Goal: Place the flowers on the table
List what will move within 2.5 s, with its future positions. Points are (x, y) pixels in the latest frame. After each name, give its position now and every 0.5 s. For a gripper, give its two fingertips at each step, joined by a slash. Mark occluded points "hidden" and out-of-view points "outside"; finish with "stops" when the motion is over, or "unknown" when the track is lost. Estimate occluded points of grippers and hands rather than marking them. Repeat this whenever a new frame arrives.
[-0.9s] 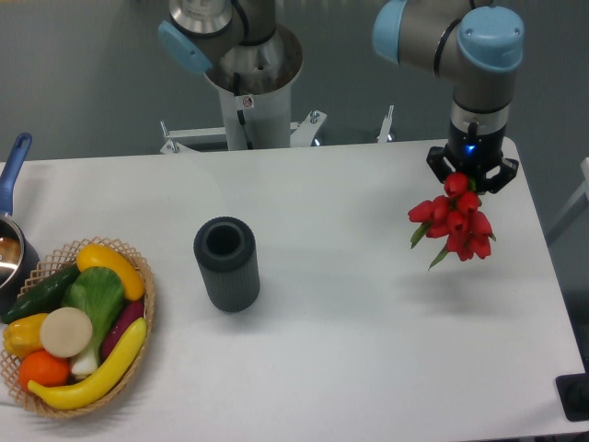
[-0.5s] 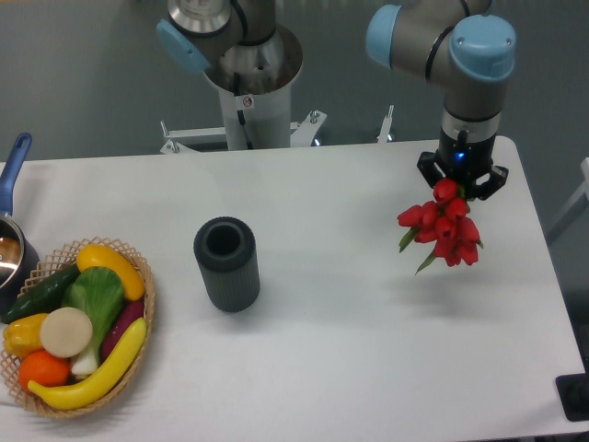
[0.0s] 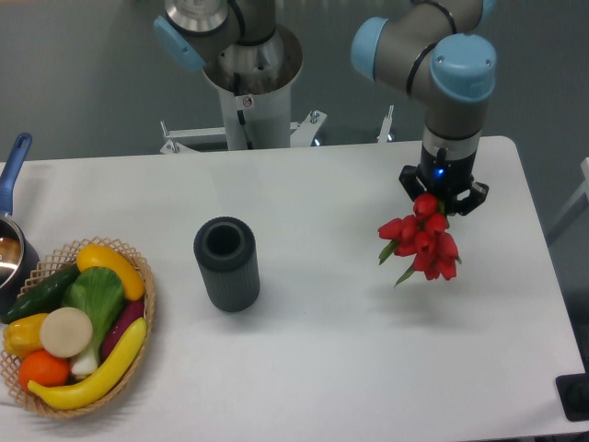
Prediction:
red tulip bouquet: (426, 234) (398, 261) (388, 295) (387, 310) (390, 314) (392, 319)
gripper: (441, 217)/(436, 216) (411, 246)/(407, 244) (403, 281)/(397, 279) (410, 296)/(391, 288) (430, 291)/(381, 273) (458, 259)/(404, 246)

